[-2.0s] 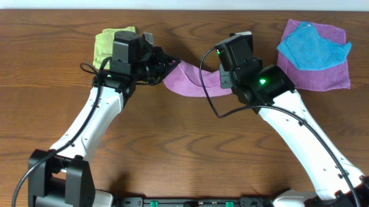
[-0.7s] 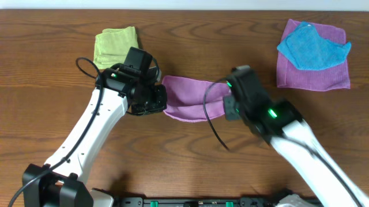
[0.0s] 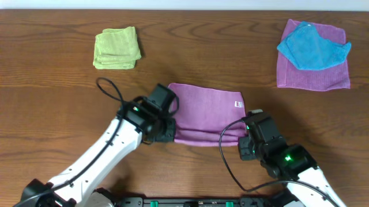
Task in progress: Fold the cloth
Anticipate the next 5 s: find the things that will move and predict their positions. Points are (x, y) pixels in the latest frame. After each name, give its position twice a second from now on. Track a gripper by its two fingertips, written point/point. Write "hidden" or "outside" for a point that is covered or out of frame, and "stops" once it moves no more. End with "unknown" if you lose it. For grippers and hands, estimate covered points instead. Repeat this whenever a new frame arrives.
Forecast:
purple cloth with white tag: (207, 115) (204, 126) (204, 126) (204, 126) (204, 126) (205, 125) (205, 124) (205, 122) (206, 119) (204, 115) (203, 112)
robot's left gripper: (167, 134)/(167, 134) (155, 142)/(176, 144) (167, 115)/(187, 116) (180, 107)/(181, 107) (184, 102)/(184, 102) (176, 97)/(176, 97) (176, 91)/(176, 91) (175, 91)/(176, 90) (174, 82)/(174, 82) (173, 77)/(173, 77) (173, 72)/(174, 72)
robot's right gripper: (246, 140)/(246, 140) (232, 148)/(261, 148) (233, 125)/(233, 125) (227, 116)/(227, 116) (231, 111)/(231, 111) (234, 102)/(234, 102) (233, 94)/(233, 94) (237, 98)/(237, 98) (234, 87)/(234, 87) (233, 81)/(233, 81) (234, 75)/(234, 75)

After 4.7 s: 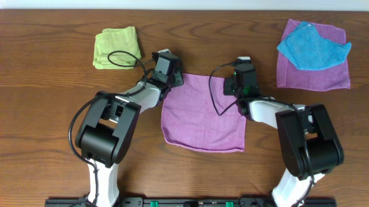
robot's left gripper: (174, 74)/(174, 74) (173, 73)/(174, 73) (159, 75)/(182, 70) (155, 85)/(179, 81) (146, 128)/(174, 122) (154, 147)/(179, 138) (154, 145)/(175, 133) (161, 138)/(165, 135) (164, 138)/(166, 137) stops
robot's right gripper: (233, 77)/(233, 77) (235, 73)/(235, 73) (221, 69)/(247, 67) (225, 94)/(253, 94) (230, 119)/(257, 126) (228, 123)/(252, 132) (230, 129)/(251, 140) (235, 130)/(257, 143) (235, 128)/(255, 140) (239, 137)/(246, 142) (237, 137)/(243, 142)

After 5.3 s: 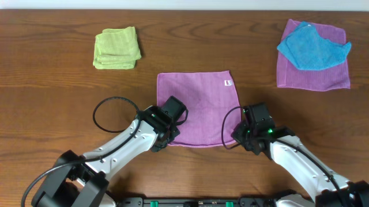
purple cloth with white tag: (198, 109) (198, 109) (198, 105) (198, 96) (198, 95) (197, 93) (197, 91) stops
robot's left gripper: (165, 138)/(165, 138) (168, 135)/(168, 135) (167, 129)/(168, 128) (163, 109)/(164, 108) (163, 105)/(163, 105) (161, 88)/(161, 88) (160, 86)/(160, 86) (161, 82)/(162, 81) (148, 84)/(169, 74) (153, 93)/(175, 84) (160, 93)/(182, 85)
robot's right gripper: (239, 137)/(239, 137) (240, 138)/(240, 138) (240, 118)/(240, 118) (242, 102)/(242, 102) (239, 94)/(239, 94) (238, 85)/(238, 85) (237, 80)/(237, 80) (236, 80)/(236, 80) (228, 72)/(248, 83) (217, 76)/(239, 84) (200, 90)/(221, 92)

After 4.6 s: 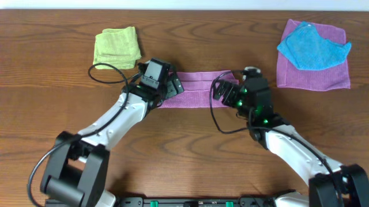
robot's left gripper: (157, 92)/(179, 83) (155, 91)/(177, 82) (143, 88)/(164, 76) (144, 93)/(164, 81) (151, 102)/(172, 91) (170, 95)/(191, 88) (173, 82)/(191, 72) (170, 75)/(187, 62) (174, 85)/(191, 72) (173, 89)/(190, 76) (173, 89)/(191, 76)
robot's right gripper: (213, 83)/(234, 90) (198, 87)/(217, 88) (203, 89)/(216, 95) (208, 62)/(225, 70) (210, 55)/(229, 65) (214, 47)/(233, 58) (210, 52)/(228, 61) (208, 60)/(227, 69) (214, 86)/(239, 86) (223, 91)/(247, 90) (221, 88)/(240, 88)

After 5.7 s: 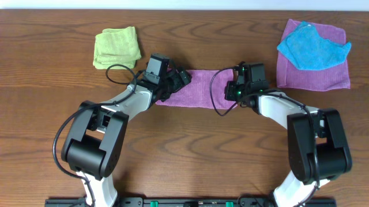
purple cloth with white tag: (197, 89) (194, 88) (190, 87) (184, 85) (179, 84) (175, 83) (170, 81) (166, 82) stops
robot's left gripper: (173, 89)/(191, 76) (173, 89)/(191, 77) (173, 89)/(191, 78) (167, 87)/(184, 74) (165, 78)/(181, 64) (117, 83)/(136, 69) (101, 100)/(126, 89) (101, 103)/(125, 92) stops
robot's right gripper: (226, 90)/(228, 91) (225, 87)/(225, 87) (208, 83)/(208, 83) (197, 76)/(197, 76) (196, 76)/(196, 76) (186, 76)/(186, 76) (177, 70)/(177, 70) (171, 74)/(171, 74) (163, 80)/(163, 80) (158, 81)/(158, 81) (141, 76)/(167, 73)

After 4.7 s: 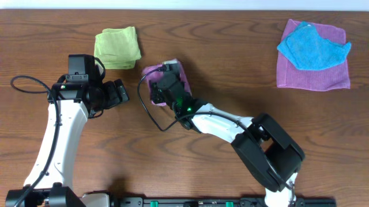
purple cloth with white tag: (166, 83) (165, 83) (165, 83) (165, 83) (181, 92) (196, 101) (196, 101) (196, 101) (199, 98) (203, 95) (204, 94)
robot's left gripper: (101, 104)/(126, 94) (101, 105)/(126, 94) (103, 104)/(128, 94) (104, 104)/(128, 93) (105, 103)/(130, 93) (106, 104)/(130, 93) (107, 104)/(131, 93) (109, 104)/(133, 93) (110, 104)/(133, 93) (110, 104)/(133, 93) (115, 104)/(139, 95)
robot's right gripper: (149, 82)/(166, 80) (149, 74)/(175, 73) (177, 72)/(199, 70) (177, 84)/(186, 82) (198, 92)/(198, 92) (199, 99)/(218, 97) (194, 90)/(211, 87) (205, 85)/(223, 80) (212, 83)/(214, 83) (219, 80)/(223, 79) (223, 84)/(250, 79)

